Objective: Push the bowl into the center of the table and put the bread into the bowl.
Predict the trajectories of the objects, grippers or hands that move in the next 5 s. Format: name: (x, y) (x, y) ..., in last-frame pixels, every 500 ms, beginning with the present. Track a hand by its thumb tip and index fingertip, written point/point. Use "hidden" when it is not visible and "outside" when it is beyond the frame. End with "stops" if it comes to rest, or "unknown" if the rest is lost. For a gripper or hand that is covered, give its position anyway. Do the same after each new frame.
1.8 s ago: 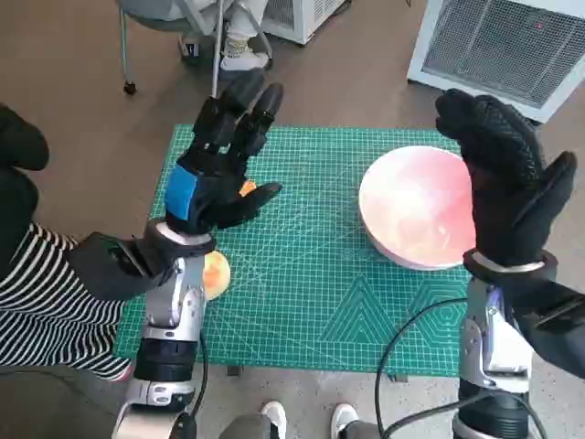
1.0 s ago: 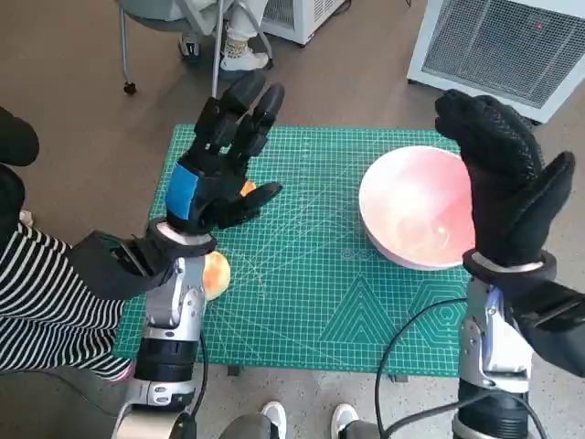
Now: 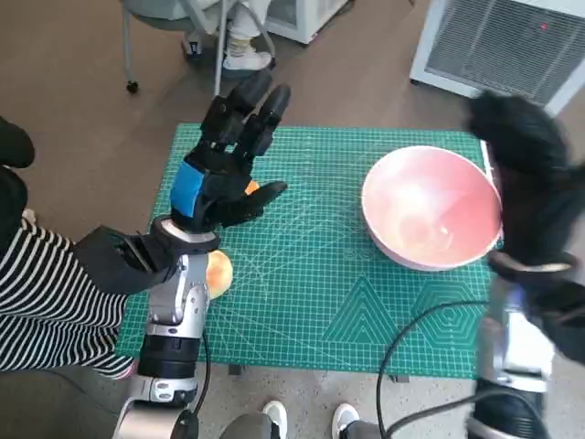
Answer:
pink bowl: (428, 208) (428, 208) (428, 208) (428, 208) (408, 209) (381, 211) (364, 214) (352, 218) (340, 221) stops
left robot hand: (284, 186)/(285, 88) (280, 186)/(279, 89) (278, 185)/(275, 90) (272, 184)/(267, 89) (263, 184)/(256, 88) (255, 185)/(248, 89) (254, 187)/(243, 92) (255, 188)/(244, 94) (256, 188)/(245, 97) (261, 190)/(255, 92) (267, 191)/(267, 87)
right robot hand: (583, 166)/(510, 101) (583, 172)/(564, 119) (583, 166)/(583, 131) (577, 175)/(550, 157) (543, 179)/(502, 168) (503, 170)/(463, 162) (484, 162)/(444, 155) (482, 149)/(441, 141) (480, 136)/(438, 128) (491, 142)/(438, 122) (506, 152)/(440, 118)

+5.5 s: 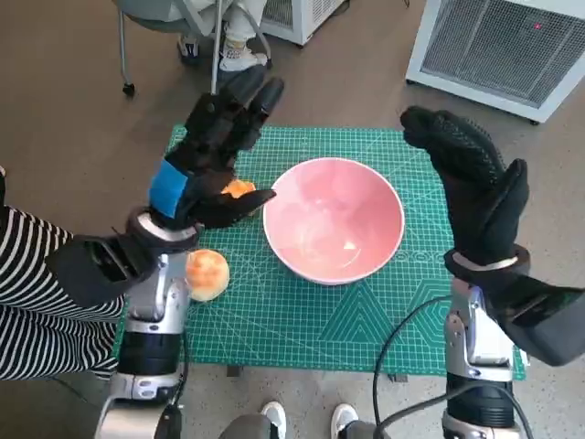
oblong ridged bread: (227, 202) (227, 202) (227, 202) (227, 202) (227, 202) (227, 202) (227, 202) (225, 205) hidden (222, 157) (238, 150)
left robot hand: (273, 193)/(279, 81) (238, 175)/(245, 77) (210, 166)/(220, 83) (210, 193)/(227, 121) (214, 212)/(233, 147) (223, 222)/(241, 161) (232, 230)/(247, 171) (229, 228)/(249, 178) (223, 222)/(245, 179) (223, 195)/(244, 151) (233, 172)/(263, 125)
right robot hand: (520, 162)/(442, 114) (521, 166)/(441, 116) (521, 169)/(441, 117) (520, 172)/(441, 121) (519, 176)/(441, 126) (522, 182)/(443, 131) (524, 187)/(445, 135) (527, 191)/(448, 137) (530, 193)/(450, 139) stops

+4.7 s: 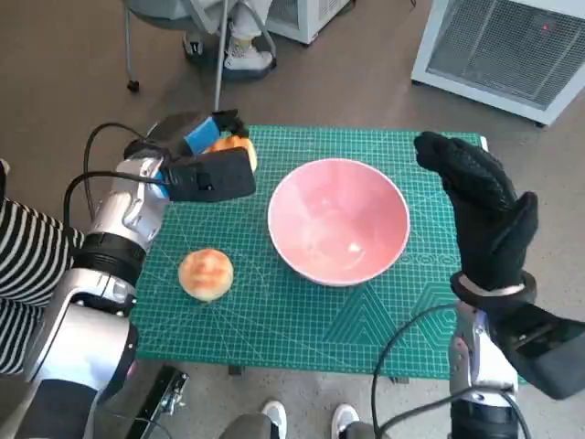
oblong ridged bread: (222, 157) (249, 145) (299, 171) (315, 214) (322, 227) (329, 241) (340, 236) (353, 219) (344, 232) (342, 232) (344, 226)
left robot hand: (224, 178)/(246, 133) (239, 168)/(275, 120) (286, 194)/(331, 146) (300, 236)/(354, 195) (265, 235)/(319, 177) (230, 234)/(284, 159) (198, 251)/(250, 171) (167, 279)/(217, 202) (179, 304)/(230, 239) (195, 305)/(244, 255) (197, 296)/(239, 267)
right robot hand: (530, 195)/(452, 140) (536, 194)/(454, 138) (534, 195)/(454, 139) (532, 201)/(454, 145) (535, 202)/(457, 146) (538, 203)/(459, 147) (538, 203)/(459, 147) (535, 201)/(458, 146) (529, 199)/(455, 148) stops

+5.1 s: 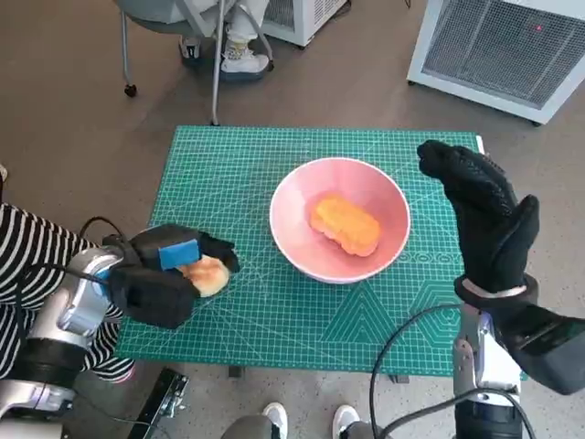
round bread bun: (202, 272) (200, 255) (242, 224) (284, 192) (308, 218) (315, 239) (319, 248) stops
left robot hand: (197, 294)/(238, 269) (198, 279)/(230, 253) (240, 249)/(273, 222) (282, 220)/(315, 190) (298, 243)/(344, 214) (303, 252)/(364, 201) (303, 241)/(355, 162) (296, 210)/(322, 106) (288, 193)/(301, 81) (281, 190)/(294, 79) (275, 187)/(286, 78)
right robot hand: (531, 198)/(456, 148) (531, 197)/(456, 147) (531, 197)/(456, 147) (531, 198)/(456, 147) (537, 205)/(460, 151) (540, 206)/(463, 152) (547, 204)/(469, 149) (560, 189)/(479, 133) (566, 170)/(483, 116) (565, 155)/(481, 102) (564, 141)/(478, 89)

